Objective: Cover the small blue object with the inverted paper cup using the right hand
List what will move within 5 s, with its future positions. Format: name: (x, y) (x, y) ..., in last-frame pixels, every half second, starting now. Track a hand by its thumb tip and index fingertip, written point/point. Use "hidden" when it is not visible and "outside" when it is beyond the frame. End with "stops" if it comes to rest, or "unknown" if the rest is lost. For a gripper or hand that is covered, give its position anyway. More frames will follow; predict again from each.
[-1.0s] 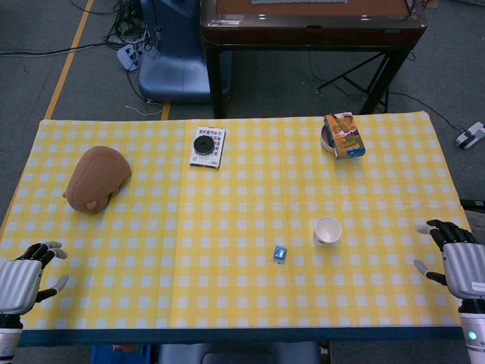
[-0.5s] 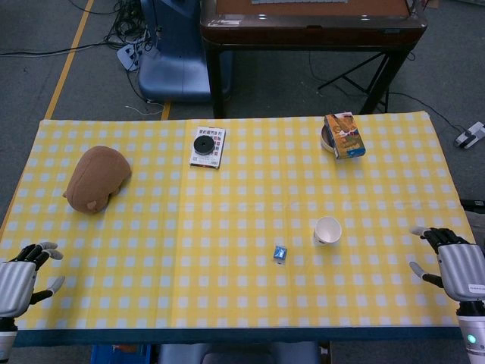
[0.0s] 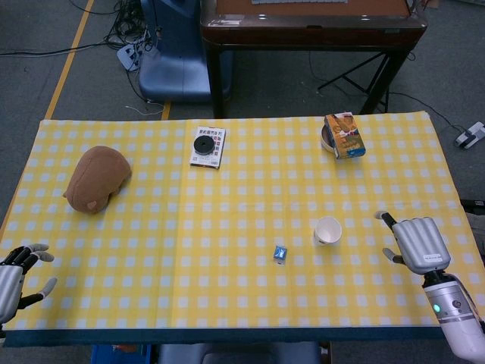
white paper cup: (327, 231) (327, 231) (327, 231) (327, 231) (326, 231) (322, 231) (320, 226) (328, 221) (332, 219) stops
left robot hand: (56, 278)/(54, 259) (50, 278)/(47, 259) (49, 278)/(46, 259) (47, 278)/(44, 259) (46, 278)/(43, 259) (48, 279)/(46, 260) (49, 280)/(47, 260) (50, 281)/(49, 261) (50, 281)/(48, 261) (47, 281)/(44, 262) (43, 281)/(40, 262)
right robot hand: (383, 249)/(376, 216) (352, 245)/(339, 206) (341, 247)/(324, 208) (332, 248)/(314, 212) (326, 247)/(315, 221) (324, 243)/(319, 220) (327, 235)/(328, 204) (330, 233)/(335, 195) (333, 232)/(333, 194) (330, 233)/(326, 198) (327, 232)/(325, 203)

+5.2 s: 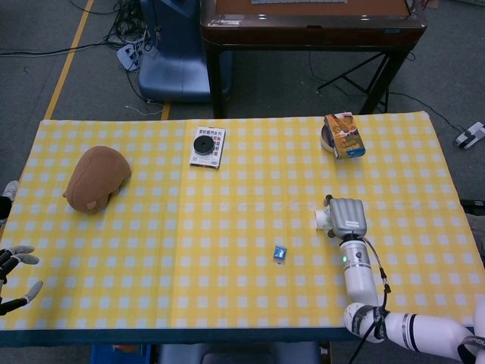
white paper cup: (332, 218) (332, 218) (331, 219) (330, 220) (310, 224) (290, 233) (283, 243) (280, 248) stops
right robot hand: (327, 231)/(325, 204) (324, 231)/(322, 205) (321, 231)/(319, 207) (318, 231)/(317, 210) (303, 232)/(304, 211) (286, 242)/(289, 219) (281, 253)/(283, 230) (278, 256)/(280, 234) (275, 259)/(277, 236) (280, 259)/(278, 229) (297, 259)/(296, 229)

